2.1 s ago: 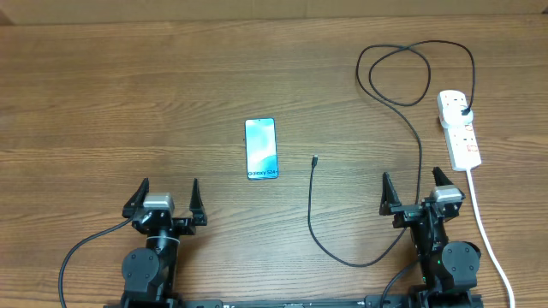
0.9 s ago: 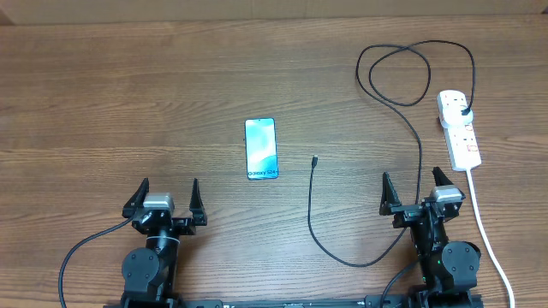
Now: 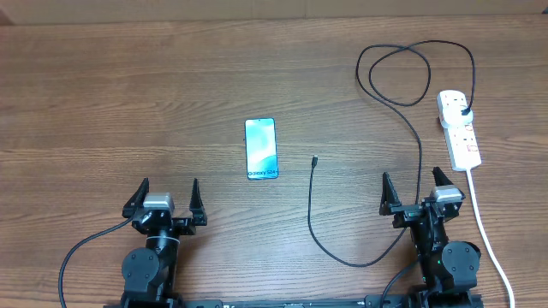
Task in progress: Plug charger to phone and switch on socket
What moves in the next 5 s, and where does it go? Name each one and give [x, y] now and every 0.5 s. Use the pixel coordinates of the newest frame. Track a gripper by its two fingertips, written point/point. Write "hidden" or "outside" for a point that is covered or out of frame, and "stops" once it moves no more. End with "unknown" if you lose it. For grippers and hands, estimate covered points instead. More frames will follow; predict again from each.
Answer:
robot's left gripper: [148, 181]/[195, 181] [148, 181]/[195, 181] [162, 166]/[209, 184] [170, 146]/[218, 169] [206, 117]/[245, 141] [212, 121]/[252, 127] [212, 135]/[257, 140] [208, 163]/[253, 161] [201, 122]/[249, 115] [230, 129]/[273, 119] [242, 135]/[283, 129]

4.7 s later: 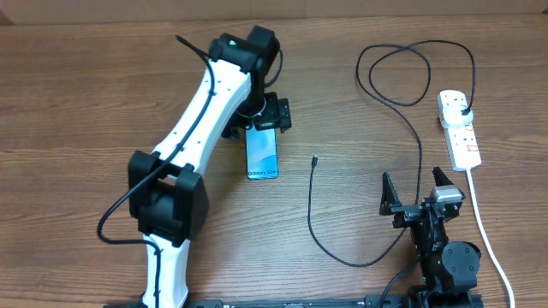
robot's left gripper: [240, 137]/[282, 130] [242, 135]/[282, 128] [229, 123]/[274, 118] [235, 125]/[277, 118] [236, 122]/[278, 115] [228, 128]/[269, 120] [232, 137]/[272, 129] [239, 151]/[277, 145] [245, 151]/[283, 146] [245, 153]/[282, 149] [240, 150]/[277, 147]

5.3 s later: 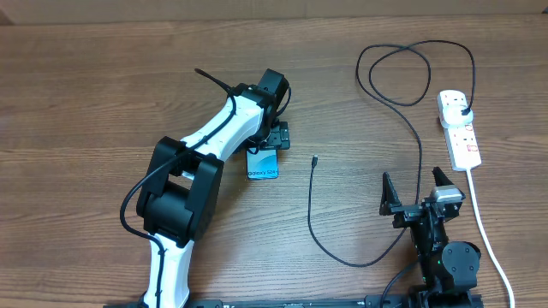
robot's left gripper: [240, 148]/[277, 145] [241, 150]/[278, 146] [241, 150]/[278, 147] [242, 150]/[276, 146] [242, 150]/[275, 146] [240, 154]/[270, 151] [240, 152]/[269, 150] [245, 155]/[272, 146] [237, 154]/[263, 147] [233, 141]/[270, 140] [232, 142]/[269, 138]

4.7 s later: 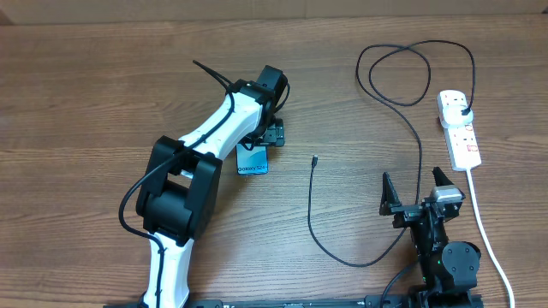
blue-screen smartphone: [252, 145] [252, 145] [252, 145] [251, 145] [249, 144] [259, 143] [281, 135] [284, 121] [279, 106] [273, 91] [271, 87]
robot's left gripper: [232, 142]/[269, 141] [233, 142]/[270, 138] [234, 144]/[271, 139] [232, 145]/[267, 141] [234, 146]/[264, 142] [243, 133]/[272, 130] [270, 142]/[295, 130] [279, 119]/[291, 94] [279, 100]/[282, 69] [271, 98]/[273, 65] [268, 96]/[270, 63]
robot's right gripper: [388, 174]/[435, 169] [388, 174]/[435, 169] [388, 174]/[435, 169] [388, 174]/[435, 169] [388, 174]/[435, 169] [388, 174]/[435, 169] [388, 174]/[435, 169] [388, 174]/[435, 169] [388, 174]/[435, 169] [388, 174]/[435, 169] [359, 194]/[388, 174]

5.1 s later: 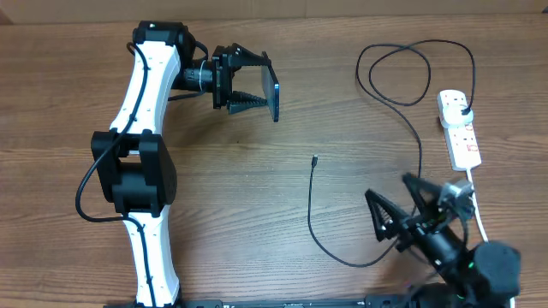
robot's right gripper: [368, 191]/[402, 175] [361, 174]/[395, 177] [379, 175]/[419, 190] [364, 181]/[400, 190] [286, 137]/[326, 132] [257, 106]/[296, 102] [263, 101]/[294, 97] [266, 97]/[291, 94] [268, 97]/[287, 94] [271, 97]/[283, 95] [275, 96]/[279, 96]

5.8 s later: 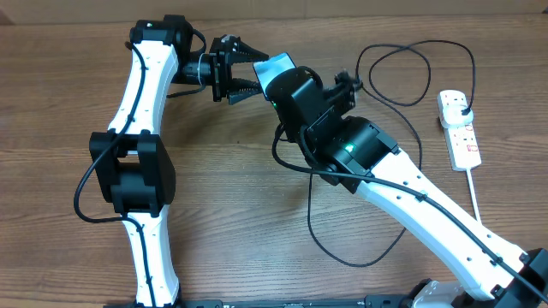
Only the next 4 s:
blue-screen smartphone: [287, 90] [288, 92] [288, 95] [285, 96] [282, 96] [262, 95] [237, 93] [211, 92] [206, 92]
robot's left gripper: [268, 85]/[268, 57] [282, 88]/[284, 66] [282, 87]/[284, 68] [282, 87]/[284, 69] [282, 81]/[283, 75] [282, 73]/[282, 73] [248, 97]/[248, 97] [209, 96]/[209, 96] [208, 95]/[209, 95]
robot's right gripper: [288, 89]/[288, 89] [294, 90]/[294, 90] [295, 91]/[295, 91] [291, 91]/[291, 92] [290, 92]/[290, 92] [282, 69]/[295, 110] [344, 94]/[382, 120] [305, 138]/[344, 150] [306, 153]/[336, 159]

